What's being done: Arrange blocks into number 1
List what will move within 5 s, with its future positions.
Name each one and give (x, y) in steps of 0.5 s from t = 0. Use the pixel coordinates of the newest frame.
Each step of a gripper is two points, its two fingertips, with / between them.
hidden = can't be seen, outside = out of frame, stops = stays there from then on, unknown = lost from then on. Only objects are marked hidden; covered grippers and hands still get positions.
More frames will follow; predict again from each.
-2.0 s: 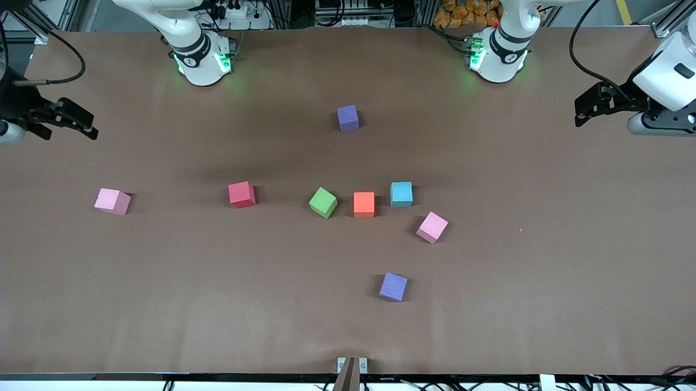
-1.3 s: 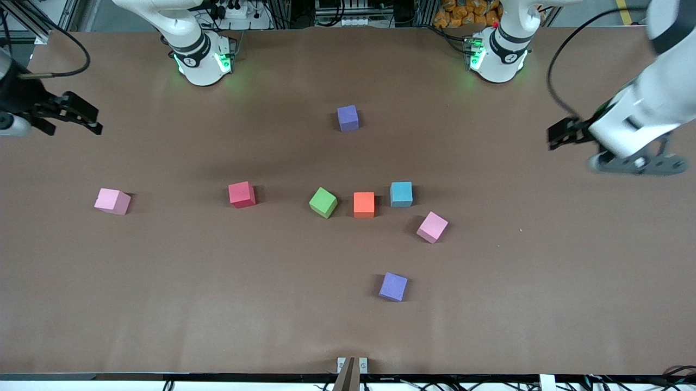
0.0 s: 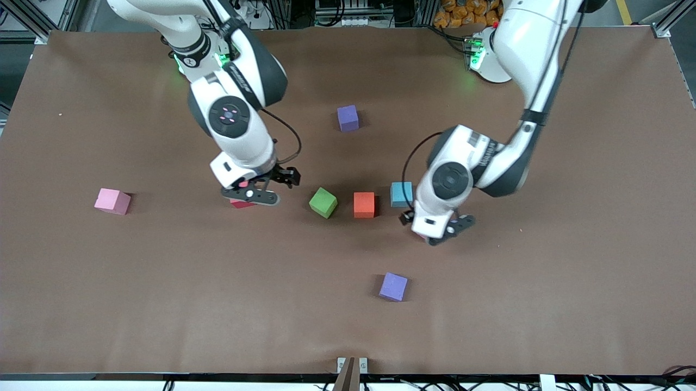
robot's left gripper: (409, 219)/(436, 205) (386, 202)/(414, 193) (383, 204)/(412, 196) (359, 211)/(389, 203) (350, 211)/(379, 205) (351, 210)/(380, 205) (349, 207)/(376, 202) (355, 207)/(373, 204) (368, 207)/(386, 203) (369, 204)/(386, 201) (368, 201)/(385, 197)
robot's right gripper: (258, 179)/(290, 184) (299, 157)/(329, 157) (319, 120)/(346, 115) (324, 116)/(349, 109) (331, 116)/(357, 109) (339, 115)/(362, 108) (341, 114)/(357, 110) (336, 107)/(350, 105) (336, 106)/(350, 104) (329, 106)/(354, 103) (320, 117)/(347, 114)

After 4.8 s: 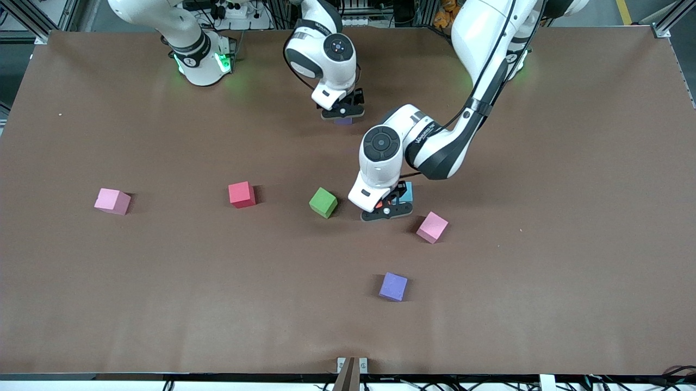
orange block: (377, 202) hidden hidden hidden (345, 140) (344, 137) (342, 134) stops
green block: (323, 202) (323, 202) (323, 202) (323, 202) (323, 202) (324, 203) (325, 202) (324, 201) (326, 203) (311, 202) (303, 193)
robot's left gripper: (369, 204)/(387, 201) (362, 189)/(379, 187) (341, 153)/(358, 151) (337, 138)/(353, 137) (337, 138)/(352, 137) (335, 136)/(350, 135) (334, 133)/(349, 132) (332, 130)/(347, 129) (325, 130)/(352, 128) (344, 143)/(373, 141) (386, 174)/(417, 172)
robot's right gripper: (327, 110)/(352, 107) (308, 128)/(336, 125) (261, 164)/(291, 162) (260, 180)/(288, 184) (289, 192)/(315, 201) (302, 197)/(326, 208) (307, 198)/(330, 211) (310, 199)/(332, 213) (316, 199)/(333, 209) (304, 200)/(320, 207) (289, 193)/(306, 197)

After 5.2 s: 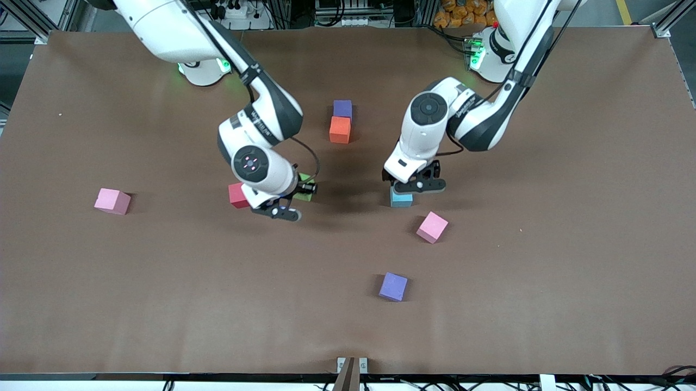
green block: (302, 188) (328, 165) (337, 157) (338, 152) (338, 150) (337, 147) (337, 147) hidden hidden hidden hidden
robot's left gripper: (392, 183)/(422, 181) (385, 196)/(414, 191) (387, 197)/(415, 192) (391, 200)/(408, 197) (391, 205)/(409, 202) (386, 203)/(402, 200) (365, 193)/(382, 191) (340, 182)/(356, 181) (333, 179)/(349, 177) (331, 176)/(347, 175) (328, 172)/(344, 171)
robot's right gripper: (291, 187)/(309, 190) (319, 162)/(336, 163) (328, 155)/(345, 155) (329, 149)/(346, 150) (327, 148)/(347, 149) (319, 151)/(346, 153) (268, 172)/(298, 172) (224, 197)/(254, 193) (224, 202)/(253, 198) (227, 202)/(254, 197) (229, 202)/(247, 199)

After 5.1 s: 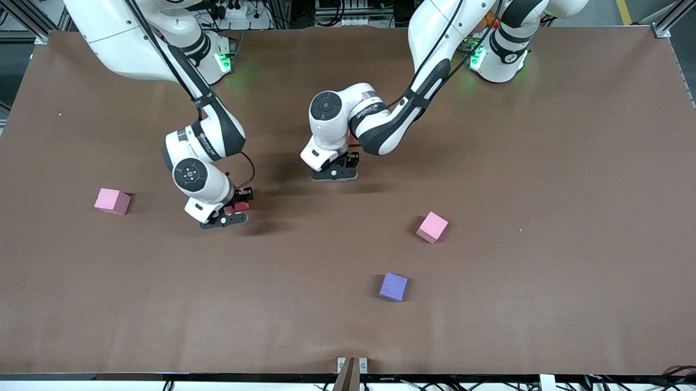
red block: (237, 200) (226, 208) (223, 211) (220, 215) (218, 216) (215, 218) (219, 218) (243, 211) (287, 200) (317, 197) (328, 195)
robot's left gripper: (328, 172)/(344, 171) (326, 169)/(342, 168) (323, 168)/(344, 166) (331, 178)/(359, 174) (386, 222)/(416, 213) (418, 238)/(448, 228) (433, 236)/(463, 227) (444, 239)/(475, 228) (450, 228)/(481, 217) (495, 227)/(531, 218) (526, 192)/(568, 189)
robot's right gripper: (227, 203)/(245, 200) (215, 211)/(235, 208) (209, 214)/(229, 212) (209, 219)/(229, 217) (207, 220)/(227, 218) (204, 221)/(225, 219) (205, 222)/(225, 219) (226, 216)/(247, 215) (285, 198)/(304, 200) (310, 198)/(329, 201) (319, 195)/(338, 198)

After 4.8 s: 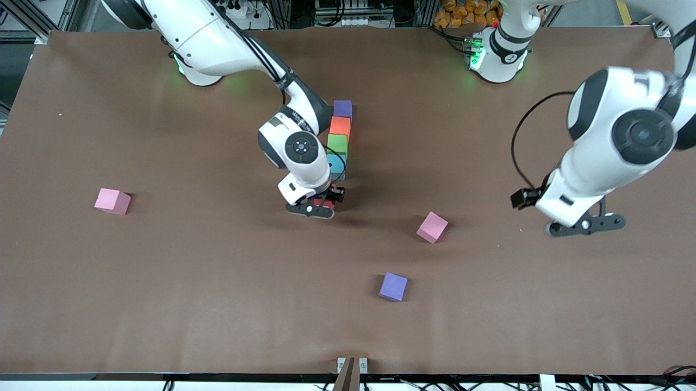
red block: (323, 199) (334, 190) (335, 188) stops
robot's left gripper: (520, 208)/(560, 202) (548, 172)/(593, 171) (575, 141)/(625, 143) (571, 136)/(620, 141) (566, 132)/(612, 138) (568, 132)/(614, 137) stops
robot's right gripper: (314, 199)/(333, 201) (324, 191)/(342, 193) (323, 189)/(342, 191) (325, 186)/(343, 188) (321, 185)/(348, 187) (301, 203)/(330, 206) (235, 223)/(269, 228) (158, 226)/(194, 231) (81, 213)/(123, 216) (36, 167)/(83, 171) (17, 137)/(65, 141)

